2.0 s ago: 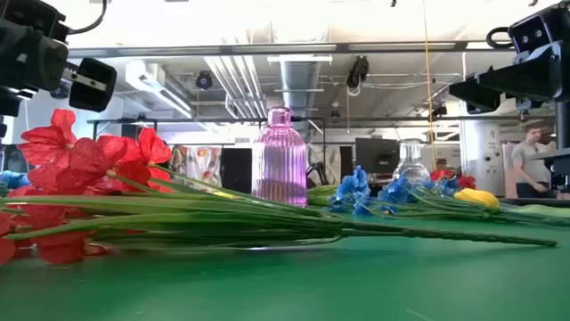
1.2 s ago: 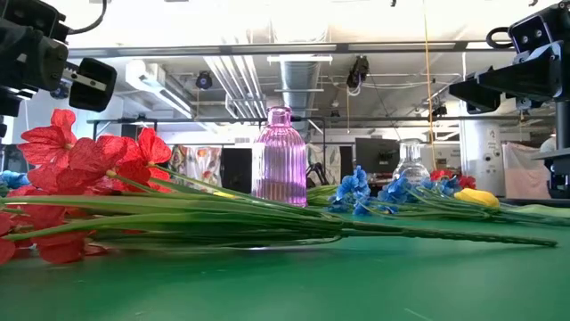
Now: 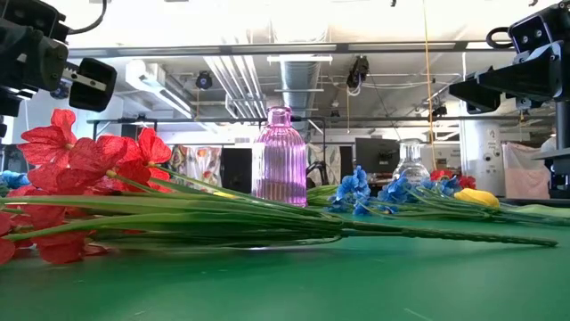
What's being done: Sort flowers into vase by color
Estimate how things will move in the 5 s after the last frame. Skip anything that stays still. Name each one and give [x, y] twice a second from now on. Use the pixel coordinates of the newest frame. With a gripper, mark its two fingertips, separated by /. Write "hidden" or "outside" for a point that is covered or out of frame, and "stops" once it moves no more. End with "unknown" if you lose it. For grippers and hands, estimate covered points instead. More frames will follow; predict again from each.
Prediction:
robot's left gripper: [24, 33]/[24, 33] [24, 33]/[24, 33] [24, 33]/[24, 33] [33, 26]/[33, 26] outside outside outside outside outside outside outside
robot's right gripper: [481, 92]/[454, 102] [481, 92]/[454, 102] [481, 92]/[454, 102] [481, 92]/[454, 101] [464, 59]/[447, 88] [437, 42]/[433, 69] [436, 39]/[437, 67] [429, 44]/[435, 72] [439, 106]/[458, 121] [457, 145]/[486, 146] [459, 169]/[485, 165]

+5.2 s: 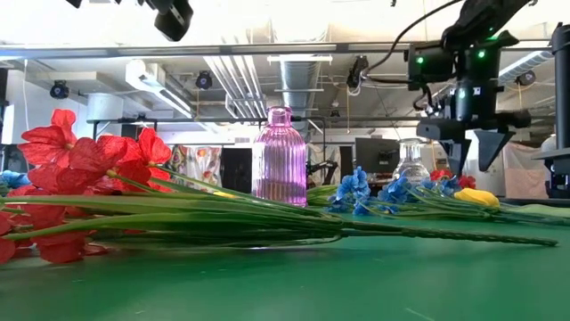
red flower bunch: [465, 185] [465, 185] [465, 185] [455, 162] [438, 124] [422, 85] [375, 29] [344, 7] [309, 15] [297, 18] [295, 22]
robot's left gripper: outside outside outside outside outside outside [205, 6]/[205, 6] [182, 15]/[182, 15] [173, 13]/[173, 13] [171, 17]/[171, 17] [171, 17]/[171, 17]
robot's right gripper: [460, 177]/[485, 173] [466, 197]/[493, 194] [464, 209]/[491, 207] [471, 210]/[483, 210] [470, 196]/[471, 196] [435, 109]/[436, 109] [368, 37]/[369, 37] outside outside outside outside/[295, 6]

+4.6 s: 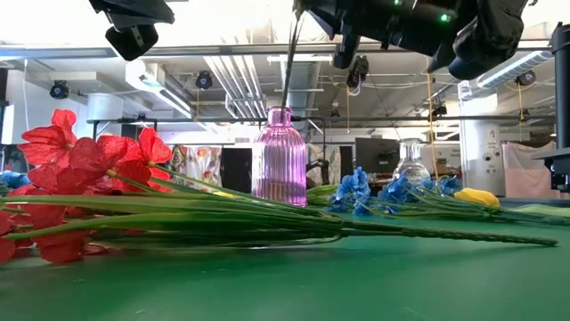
red flower bunch: [297, 18] [295, 23] [287, 55] [290, 60] stops
blue flower bunch: [11, 185] [11, 185] [11, 185] [11, 185] [11, 185] [11, 185] [11, 185] [11, 185] [13, 186] [16, 182] [55, 117]
robot's left gripper: [171, 17]/[171, 17] [171, 17]/[171, 17] [170, 19]/[170, 19] [127, 43]/[127, 43] [46, 57]/[46, 57] outside outside outside outside outside outside
robot's right gripper: outside [293, 3]/[293, 10] [283, 26]/[286, 43] [303, 32]/[307, 61] [333, 45]/[338, 78] [360, 40]/[361, 77] [370, 25]/[368, 66] [373, 22]/[370, 64] [376, 18]/[371, 61] stops

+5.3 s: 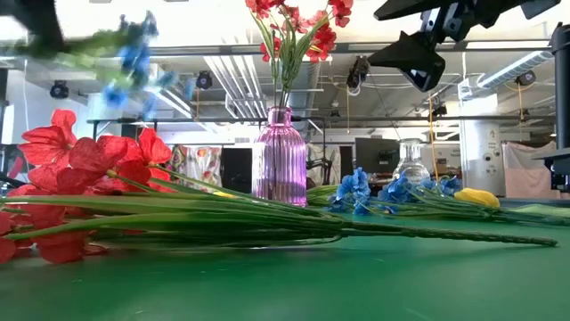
blue flower bunch: [93, 55] [176, 2] hidden hidden hidden hidden hidden hidden hidden hidden [405, 16]
robot's left gripper: [58, 50]/[58, 50] outside outside outside outside outside outside outside outside outside outside
robot's right gripper: [374, 12]/[368, 53] [374, 11]/[368, 52] outside outside outside outside outside outside outside outside [399, 43]/[400, 44]

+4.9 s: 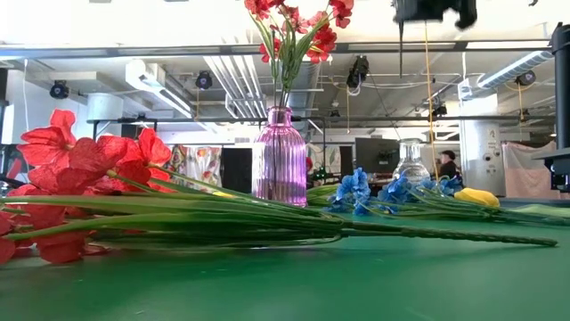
blue flower bunch: [403, 9] [415, 43] [416, 61] [411, 76] [407, 92] [403, 105] stops
robot's right gripper: [396, 26]/[397, 26] [410, 76]/[411, 76] [411, 89]/[412, 89] [405, 99]/[405, 99] [400, 99]/[409, 100] [396, 105]/[412, 108] [399, 101]/[422, 109] [415, 114]/[439, 124] [447, 112]/[471, 130] [555, 126]/outside outside

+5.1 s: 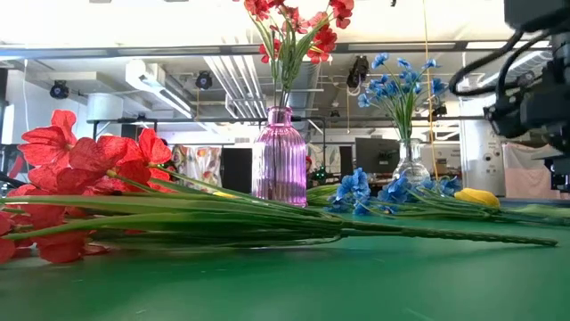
yellow tulip: [524, 209] [523, 196] [522, 176] hidden hidden hidden hidden [251, 5] hidden hidden [159, 13]

